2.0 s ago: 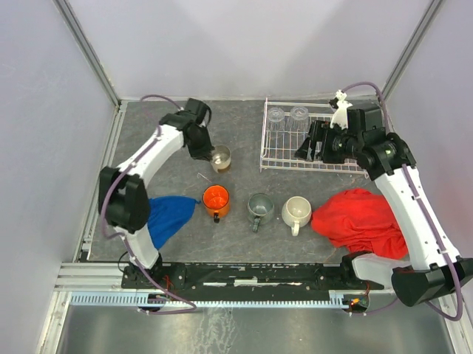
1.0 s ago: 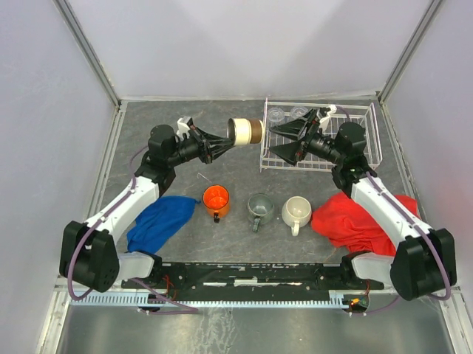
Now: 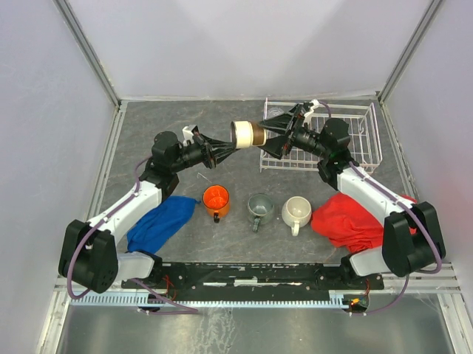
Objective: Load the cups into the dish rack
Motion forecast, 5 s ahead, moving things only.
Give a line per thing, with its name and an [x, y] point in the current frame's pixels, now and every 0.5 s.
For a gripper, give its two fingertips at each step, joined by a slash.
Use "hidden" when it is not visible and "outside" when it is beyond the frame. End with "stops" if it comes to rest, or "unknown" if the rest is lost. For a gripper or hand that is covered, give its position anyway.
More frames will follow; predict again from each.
cream cup with brown band: [249, 135] [250, 135] [251, 136] [281, 124] [307, 120] [316, 119] [326, 112] [328, 116] [326, 121] stops
robot's left gripper: [239, 146]/[239, 146] [240, 146]/[240, 146] [239, 157]/[237, 139] [219, 160]/[225, 141] [210, 169]/[221, 153] [203, 169]/[215, 154] [199, 164]/[211, 150] [198, 165]/[211, 150] [195, 166]/[208, 152] [192, 168]/[206, 153] [191, 170]/[205, 156]
robot's right gripper: [258, 124]/[256, 143] [257, 127]/[255, 141] [259, 127]/[258, 141] [286, 116]/[292, 129] [308, 111]/[321, 121] [316, 109]/[330, 119] [325, 99]/[341, 108] [325, 106]/[344, 110] [321, 114]/[339, 116] [320, 113]/[338, 114] [316, 115]/[334, 116]

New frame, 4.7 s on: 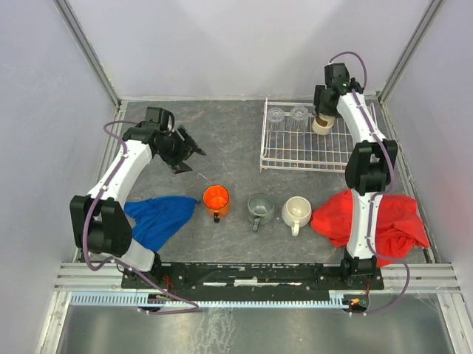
orange mug: [216, 201] [216, 201] [216, 201] [216, 201] [216, 201] [219, 195] [226, 185] [241, 144] [246, 132] [244, 127] [250, 133]
robot's left gripper: [192, 169]/[206, 155] [190, 172]/[204, 157] [179, 184]/[195, 173] [195, 194]/[207, 191] [197, 194]/[206, 193] [204, 199]/[205, 199] [213, 187]/[214, 187] [229, 150]/[230, 149] [239, 142]/[239, 141] [238, 137]/[238, 135] [241, 142]/[242, 141]
robot's right gripper: [318, 114]/[336, 116] [315, 115]/[333, 116] [313, 115]/[335, 116] [319, 105]/[343, 107] [333, 112]/[358, 115] [337, 122]/[364, 127] [312, 145]/[332, 154] [293, 153]/[296, 165] [268, 150]/[267, 165] [255, 142]/[253, 155] [248, 141]/[246, 153]

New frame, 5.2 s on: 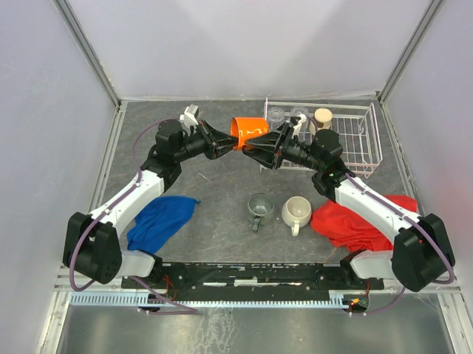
orange mug: [250, 133] [246, 131] [244, 129] [252, 128] [300, 117] [331, 109] [351, 107] [362, 109] [358, 113] [350, 120] [347, 120]
robot's left gripper: [241, 142]/[241, 141] [239, 140]/[240, 139] [237, 138]/[237, 137] [237, 145]/[240, 135] [229, 146]/[233, 135] [224, 155]/[230, 144] [220, 157]/[227, 146] [219, 159]/[226, 147] [218, 161]/[226, 149] stops
robot's right gripper: [246, 142]/[245, 153] [241, 143]/[240, 150] [239, 142]/[238, 146] [245, 140]/[244, 143] [290, 128]/[289, 131] [325, 116]/[326, 120] [349, 119]/[352, 122] [361, 124]/[364, 125] [357, 127]/[360, 127] [350, 133]/[354, 133] [346, 132]/[350, 132]

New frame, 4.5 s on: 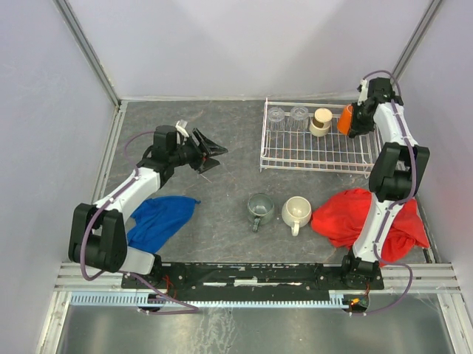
gray-green mug: [260, 209] [260, 209] [260, 209] [260, 209] [260, 209] [260, 209] [260, 209] [261, 210] [256, 205] [232, 158] [242, 133]
robot's left gripper: [219, 162]/[227, 151] [220, 163]/[227, 152] [220, 165]/[227, 153] [213, 171]/[223, 160] [228, 187]/[243, 185] [235, 196]/[250, 198] [241, 204]/[254, 207] [248, 207]/[251, 207] [241, 203]/[244, 204] [222, 162]/[224, 161] [240, 141]/[241, 139]
robot's right gripper: [350, 133]/[353, 134] [346, 132]/[349, 132] [344, 132]/[349, 132] [340, 133]/[356, 134] [345, 123]/[363, 125] [350, 127]/[370, 129] [353, 132]/[372, 136] [349, 127]/[367, 132] [334, 125]/[350, 131] [303, 129]/[314, 137] [283, 143]/[284, 160]

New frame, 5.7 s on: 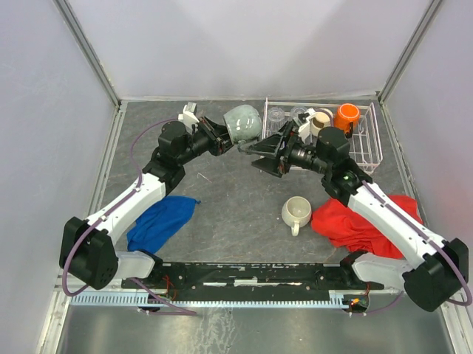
gray-green mug: [242, 125] [242, 125] [242, 126] [242, 126] [243, 128] [257, 127] [277, 122] [283, 125] [291, 129] [286, 134] [284, 135]
robot's left gripper: [244, 134]/[245, 131] [244, 134]/[244, 132] [243, 133]/[243, 131] [243, 133]/[243, 131] [244, 135]/[244, 133] [239, 137]/[242, 128] [230, 143]/[234, 134] [218, 142]/[223, 132] [213, 146]/[218, 136] stops
robot's right gripper: [247, 149]/[252, 163] [236, 145]/[239, 153] [237, 140]/[238, 146] [235, 143]/[237, 147] [237, 147]/[239, 150] [256, 148]/[259, 150] [274, 141]/[278, 141] [297, 139]/[301, 137] [304, 142]/[307, 140] [299, 147]/[301, 144] [296, 145]/[298, 142]

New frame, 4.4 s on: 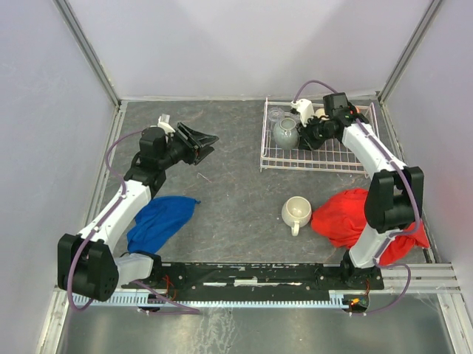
cream mug with handle: [296, 212] [296, 212] [296, 212] [296, 212] [296, 212] [296, 212] [296, 212] [296, 212] [297, 213] [298, 213] [277, 187]
robot's left gripper: [213, 148]/[217, 138] [212, 148]/[217, 138] [213, 149]/[217, 139] [212, 149]/[217, 139] [210, 156]/[216, 146] [235, 182]/[246, 179] [266, 195]/[278, 196] [284, 199]/[295, 201] [281, 205]/[290, 208] [285, 206]/[286, 206] [272, 205]/[273, 205]
robot's right gripper: [299, 147]/[302, 144] [296, 145]/[298, 142] [296, 151]/[299, 148] [296, 152]/[298, 149] [294, 154]/[300, 145] [303, 144]/[312, 136] [313, 131]/[331, 122] [321, 131]/[344, 126] stops

